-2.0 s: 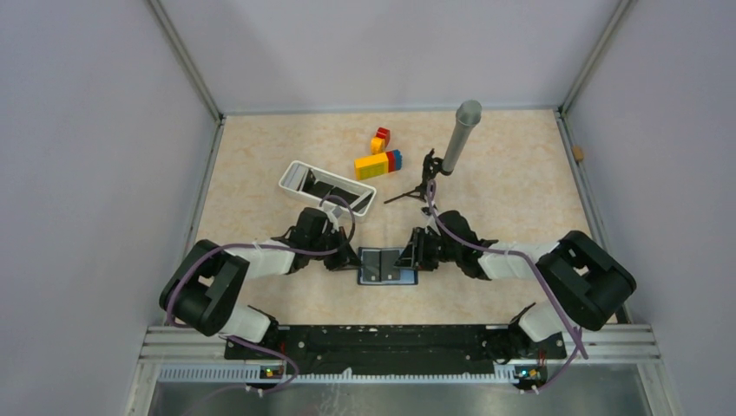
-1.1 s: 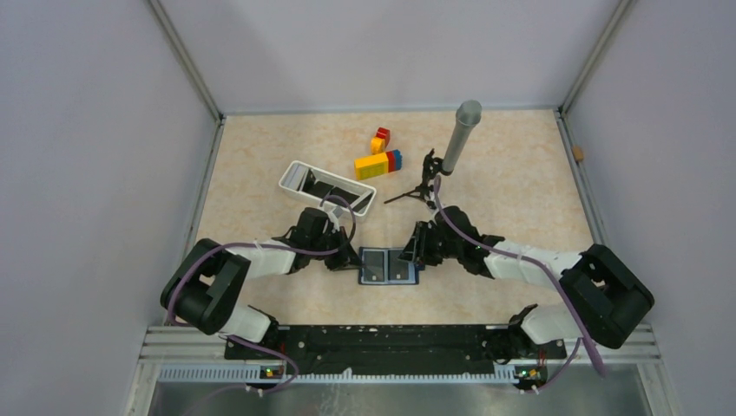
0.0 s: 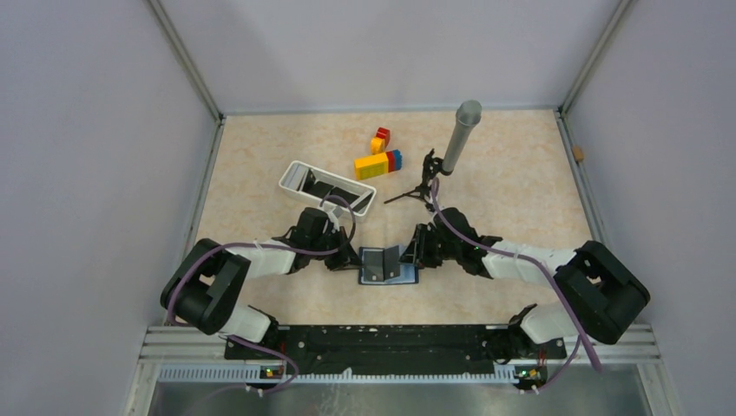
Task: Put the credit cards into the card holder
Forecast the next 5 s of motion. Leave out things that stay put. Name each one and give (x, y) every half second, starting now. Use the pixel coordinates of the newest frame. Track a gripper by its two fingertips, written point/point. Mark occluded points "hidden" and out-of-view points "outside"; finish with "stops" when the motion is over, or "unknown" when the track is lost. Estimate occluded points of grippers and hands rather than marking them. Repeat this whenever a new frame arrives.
robot's left gripper: (365, 265)/(365, 265) (365, 264)/(365, 264) (365, 264)/(365, 264) (364, 264)/(364, 264) (336, 252)/(359, 247) (318, 185)/(348, 187) (331, 189)/(357, 198) (333, 191)/(356, 203) stops
robot's right gripper: (399, 261)/(404, 262) (395, 260)/(401, 261) (394, 257)/(399, 258) (402, 260)/(407, 261) (412, 258)/(421, 260) (413, 244)/(430, 244) (417, 247)/(435, 248) stops

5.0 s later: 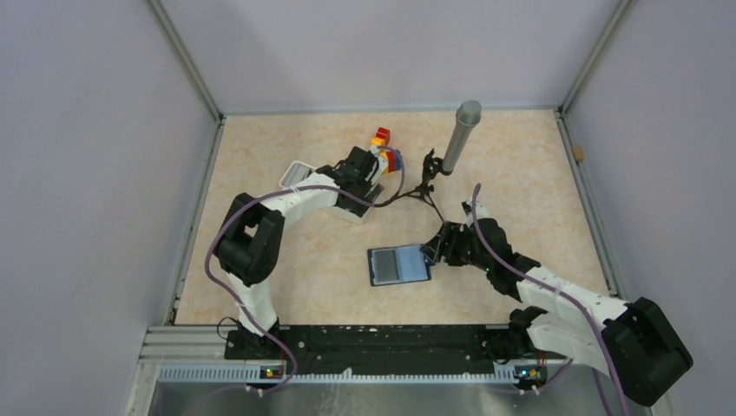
black credit card: (371, 195) (370, 193) (366, 192) (363, 192) (361, 193) hidden (382, 219) (387, 226) (397, 242) (409, 261) (408, 263)
robot's left gripper: (337, 192)/(357, 208) (340, 190)/(356, 203) (347, 196)/(354, 201) (352, 199)/(352, 199) (352, 200)/(352, 200) (354, 201)/(354, 201) (382, 221)/(382, 221) (388, 228)/(388, 228) (375, 252)/(390, 251) (365, 266)/(378, 264) (364, 269)/(375, 267)
robot's right gripper: (422, 248)/(437, 249) (421, 248)/(436, 250) (420, 249)/(436, 251) (420, 249)/(436, 251) (422, 248)/(437, 250) (411, 231)/(425, 231) (399, 220)/(401, 218) (390, 212)/(390, 212) (403, 231)/(403, 231) (410, 251)/(410, 251) (407, 249)/(407, 249)

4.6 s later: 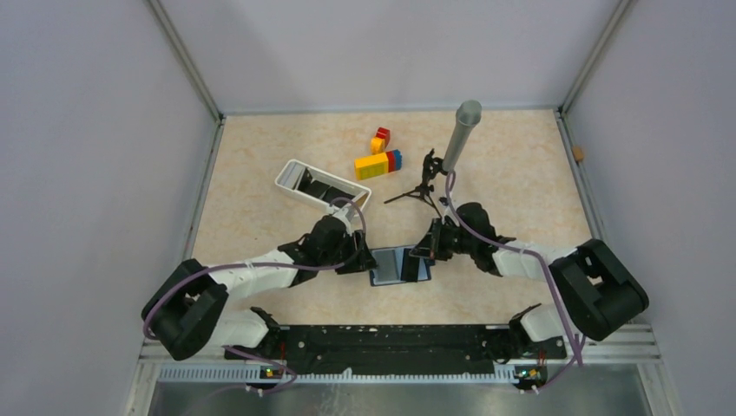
robot's right gripper: (410, 252)/(410, 252) (407, 247)/(407, 247) (406, 249)/(406, 249) (404, 253)/(404, 253) (401, 254)/(401, 254) (405, 244)/(405, 244) (407, 245)/(407, 245) (402, 253)/(402, 253) (398, 254)/(398, 254) (401, 250)/(409, 251) (412, 247)/(425, 250)

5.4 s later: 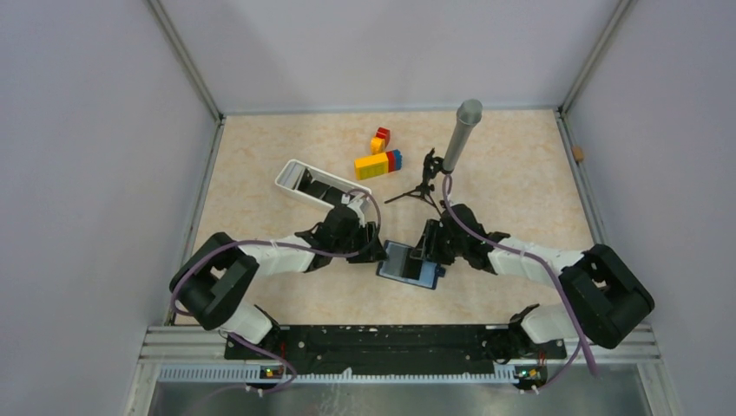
blue card holder: (409, 264) (407, 265) (408, 265) (408, 265) (407, 265) (407, 265) (407, 264) (407, 264) (402, 261) (394, 262) (393, 262)
black credit card: (413, 263) (408, 262) (409, 263) (407, 263) (397, 263) (394, 263) (393, 263) (392, 263) (387, 261) hidden hidden
robot's right gripper: (411, 255)/(422, 258) (402, 255)/(411, 257) (412, 255)/(425, 258) (406, 267)/(414, 269) (399, 267)/(407, 268) (395, 267)/(403, 268) (423, 245)/(441, 249) (433, 261)/(444, 263) (433, 260)/(433, 260) (413, 260)/(413, 260) (412, 261)/(412, 261)

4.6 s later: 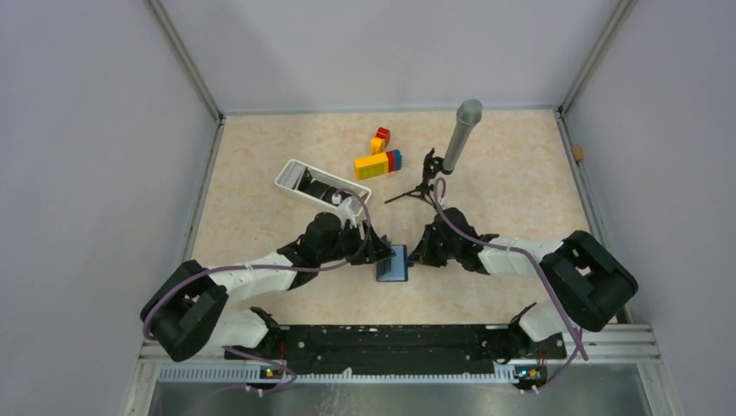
blue card holder: (391, 262) (394, 262) (398, 262) (400, 262) (401, 262) (393, 252) (382, 241) (385, 250) (381, 248) (378, 246) (375, 242)
robot's left gripper: (382, 254)/(395, 253) (382, 256)/(396, 255) (368, 261)/(381, 258) (388, 263)/(398, 261) (397, 261)/(397, 261) (387, 247)/(387, 247) (377, 239)/(377, 239) (382, 248)/(382, 248) (384, 248)/(384, 248) (378, 240)/(378, 240) (374, 237)/(374, 237)
robot's right gripper: (410, 260)/(410, 260) (413, 262)/(413, 262) (416, 263)/(416, 263) (415, 263)/(415, 263) (413, 262)/(413, 263) (431, 256)/(436, 258) (411, 239)/(427, 236) (394, 236)/(396, 234) (392, 238)/(392, 237) (394, 246)/(396, 241) (394, 253)/(397, 250)

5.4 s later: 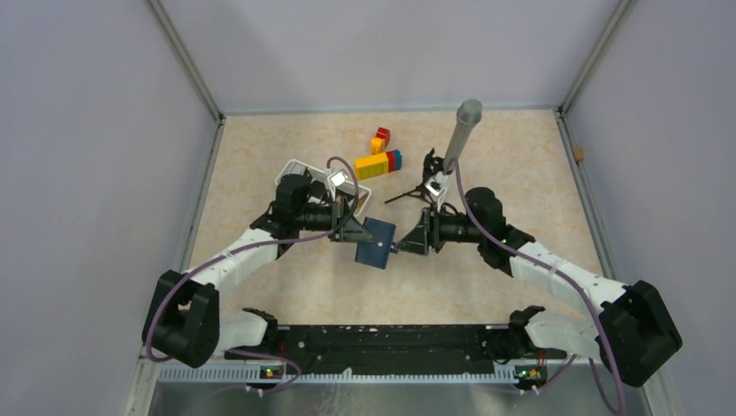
blue card holder: (375, 242) (376, 244) (375, 246) (374, 252) (372, 269) stops
robot's left gripper: (374, 238)/(374, 238) (375, 239)/(375, 239) (375, 242)/(375, 242) (372, 240)/(372, 240) (372, 265)/(372, 265) (368, 266)/(368, 266) stops
robot's right gripper: (395, 246)/(401, 241) (393, 250)/(395, 247) (390, 261)/(392, 259) (403, 262)/(407, 260) (400, 267)/(410, 269) (385, 263)/(393, 265) (377, 264)/(385, 265) (376, 268)/(383, 268) (383, 269)/(384, 269) (380, 270)/(380, 270) (374, 270)/(374, 270)

